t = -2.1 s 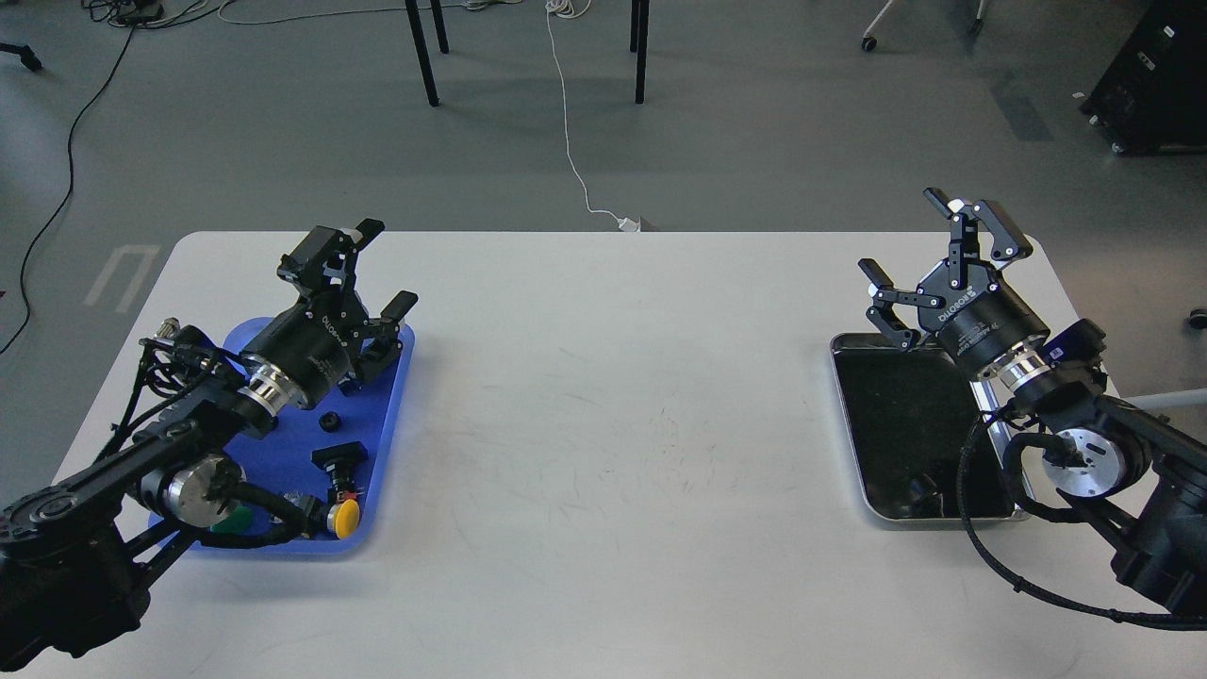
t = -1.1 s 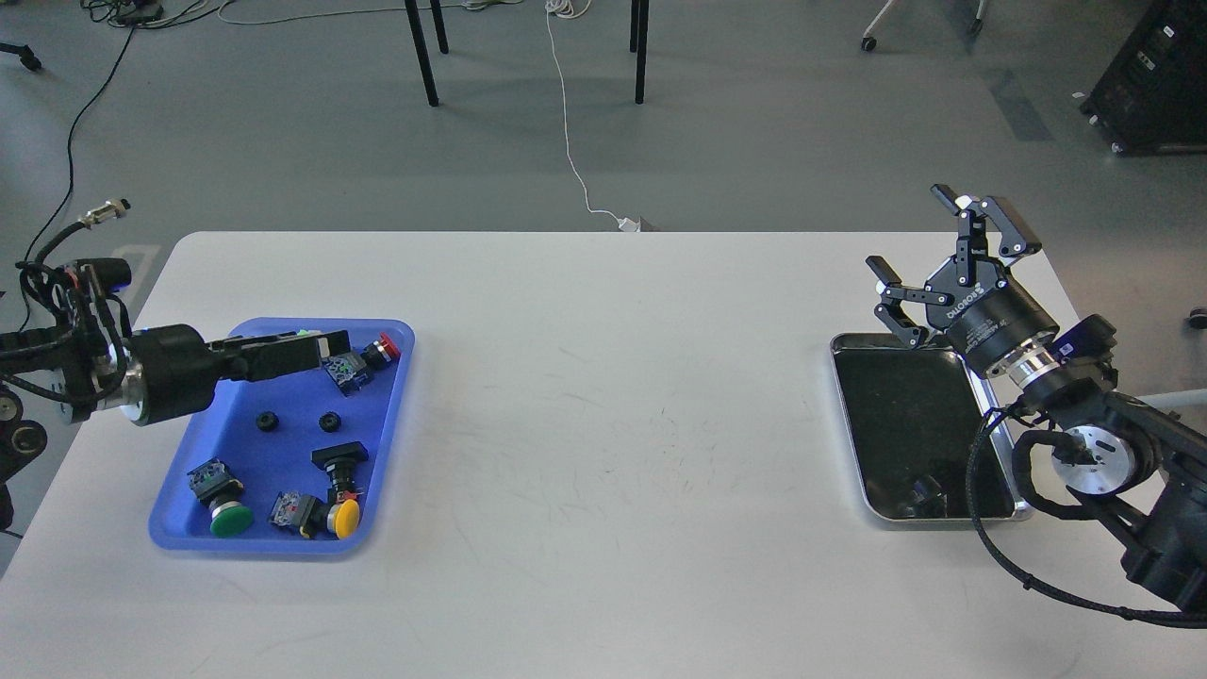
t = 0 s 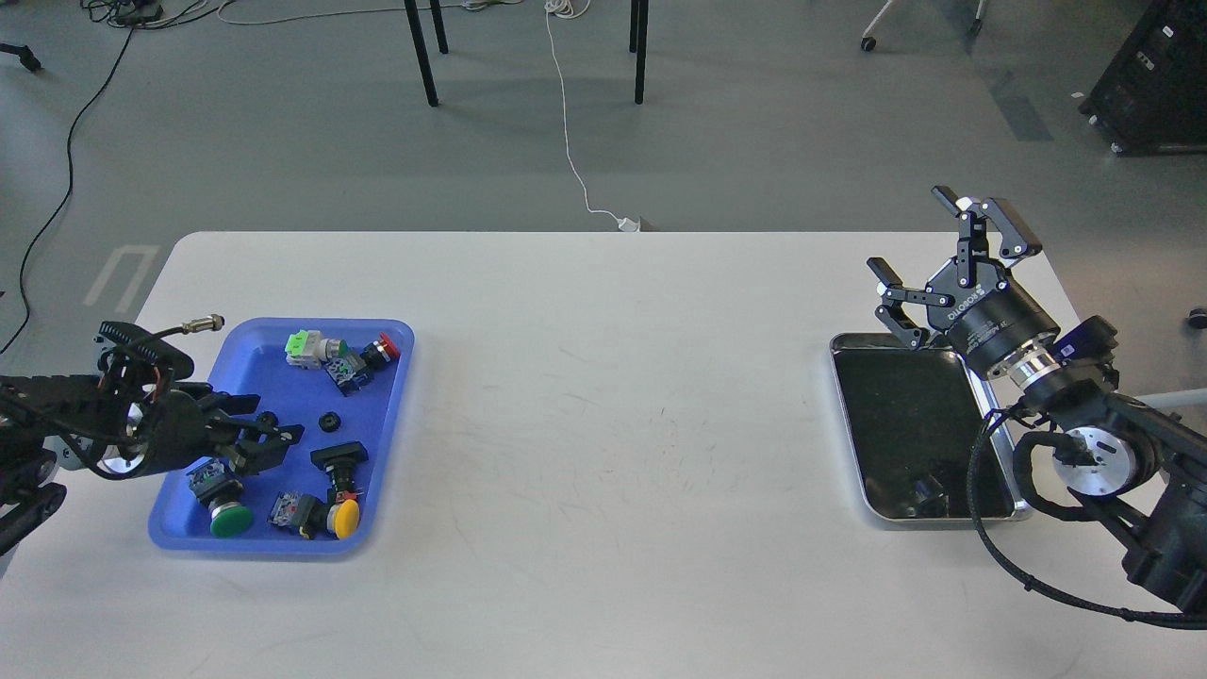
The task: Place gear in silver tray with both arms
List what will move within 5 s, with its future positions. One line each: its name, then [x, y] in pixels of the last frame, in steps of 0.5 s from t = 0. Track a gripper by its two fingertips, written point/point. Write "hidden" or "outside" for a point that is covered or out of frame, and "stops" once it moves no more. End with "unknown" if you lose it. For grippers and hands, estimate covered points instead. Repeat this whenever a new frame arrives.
small black gear: [266, 421] [266, 421] hidden hidden hidden hidden hidden [662, 471] [662, 471] [662, 471] hidden
robot's left gripper: [300, 432]/[259, 407] [285, 430]/[275, 424] [296, 389]/[290, 385] [502, 323]/[498, 316] [684, 419]/[681, 410] [695, 446]/[692, 437] [672, 476]/[669, 465] [680, 498]/[658, 432] [654, 353]/[609, 320] [394, 200]/[421, 260] [292, 185]/[352, 245]
robot's right gripper: [936, 191]/[875, 256] [936, 192]/[875, 257] [936, 191]/[874, 256] [959, 184]/[897, 250] [933, 73]/[869, 151] [810, 44]/[764, 129] [813, 46]/[768, 131] [817, 49]/[772, 133] [889, 100]/[855, 181] [734, 288]/[774, 301] [629, 455]/[661, 395]

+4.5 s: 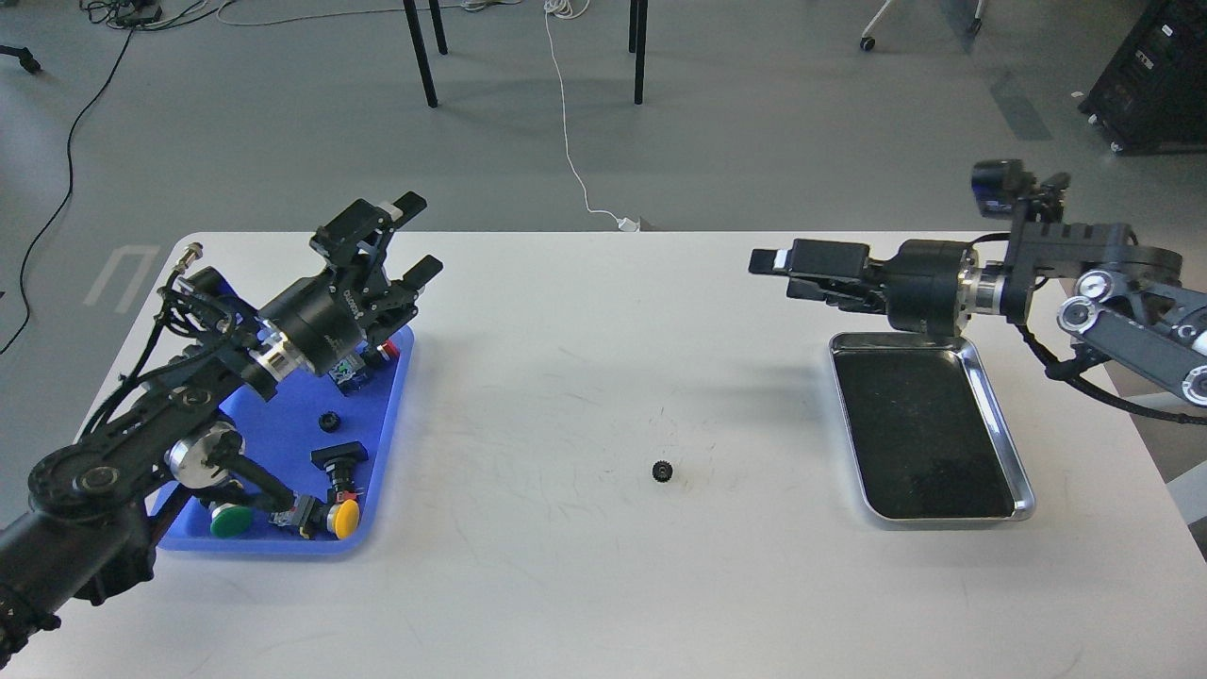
robot's left gripper: [372, 201]/[406, 262] [292, 185]/[352, 245] [292, 185]/[352, 245] [294, 187]/[354, 246] [295, 186]/[354, 245] [295, 186]/[354, 246] [298, 183]/[358, 244] [310, 184]/[369, 245] [310, 185]/[368, 246] [304, 178]/[365, 239] [340, 190]/[381, 251]
robot's right gripper: [718, 311]/[761, 313] [628, 464]/[658, 402] [647, 496]/[665, 440] [655, 499]/[669, 451] [660, 489]/[667, 466] [665, 482]/[668, 472] [775, 369]/[780, 359] [930, 364]/[938, 356] [933, 394]/[945, 382] [902, 411]/[937, 376] [806, 272]/[854, 285]

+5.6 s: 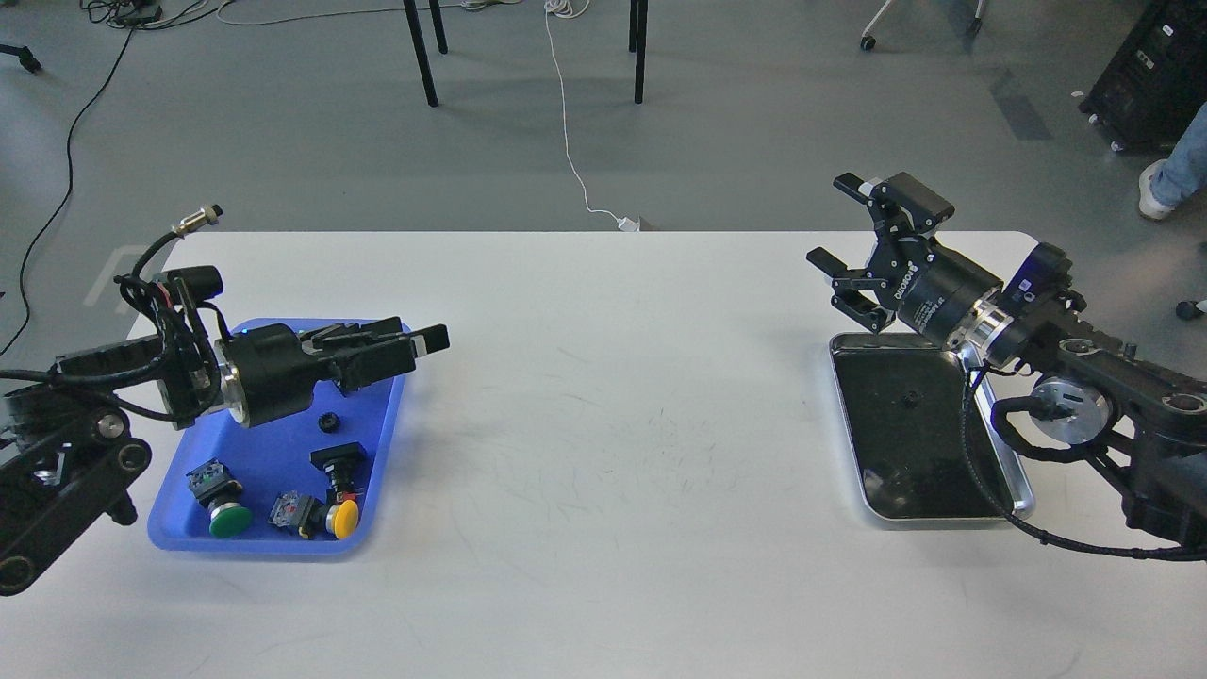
robot's left gripper: [430, 345]/[383, 328] [367, 394]/[325, 352] [354, 424]/[313, 383] [352, 430]/[313, 393] [344, 424]/[330, 411] [336, 418]/[330, 413] [356, 379]/[349, 372] [568, 336]/[563, 327] [706, 426]/[703, 416] [679, 437]/[675, 427] [667, 457]/[662, 445]
robot's right gripper: [837, 184]/[811, 252] [837, 187]/[810, 255] [846, 187]/[819, 255] [845, 192]/[818, 260] [845, 196]/[818, 264] [847, 195]/[820, 263] [852, 192]/[824, 260] [842, 131]/[812, 204] [751, 7]/[724, 93] [731, 32]/[711, 114] [736, 33]/[716, 116]

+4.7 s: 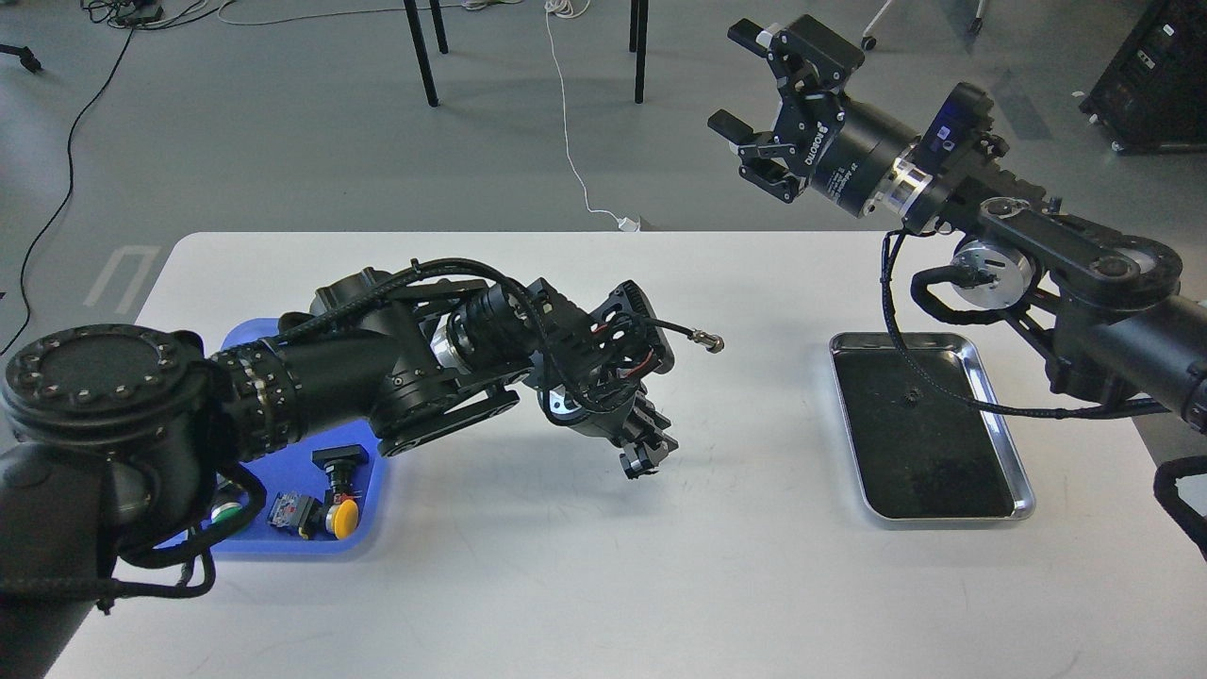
robot's left gripper: [670, 445]/[666, 434] [665, 475]/[657, 456] [690, 490]/[663, 436] [602, 309]/[560, 317] [346, 191]/[379, 254] [293, 164]/[337, 228] stops
robot's right gripper: [733, 32]/[713, 115] [737, 34]/[717, 117] [750, 46]/[729, 127] [849, 142]/[827, 217] [708, 318]/[750, 328] [654, 477]/[681, 418] [652, 501]/[670, 449] [650, 485]/[664, 445] [646, 485]/[661, 446] [646, 483]/[654, 464] [646, 470]/[649, 461]

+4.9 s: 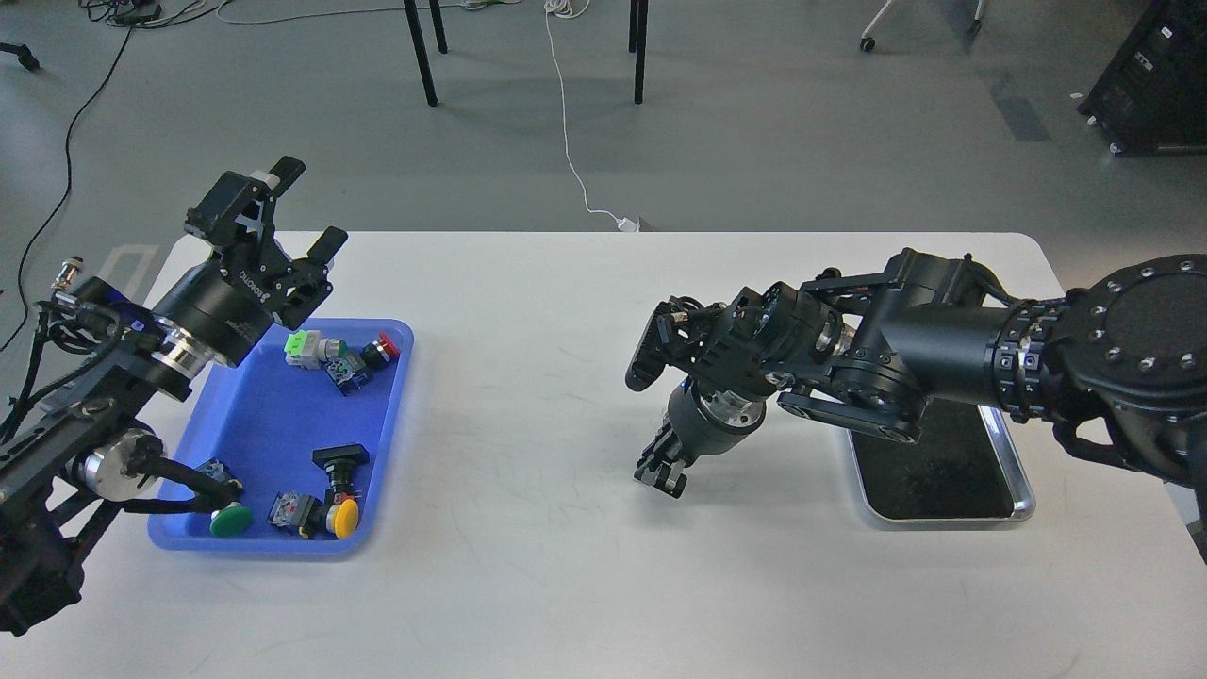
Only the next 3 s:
small black gear: [647, 470] hidden hidden hidden hidden [930, 456] [930, 456]
robot's left gripper: [293, 165]/[337, 230] [305, 171]/[348, 235] [325, 175]/[367, 239] [331, 175]/[374, 239] [326, 175]/[369, 239] [335, 172]/[379, 236] [358, 174]/[405, 236]
robot's right gripper: [648, 477]/[651, 468] [757, 391]/[761, 382] [929, 433]/[935, 425] [947, 459]/[956, 450] [911, 477]/[950, 430] [820, 273]/[868, 271] [861, 172]/[842, 240]

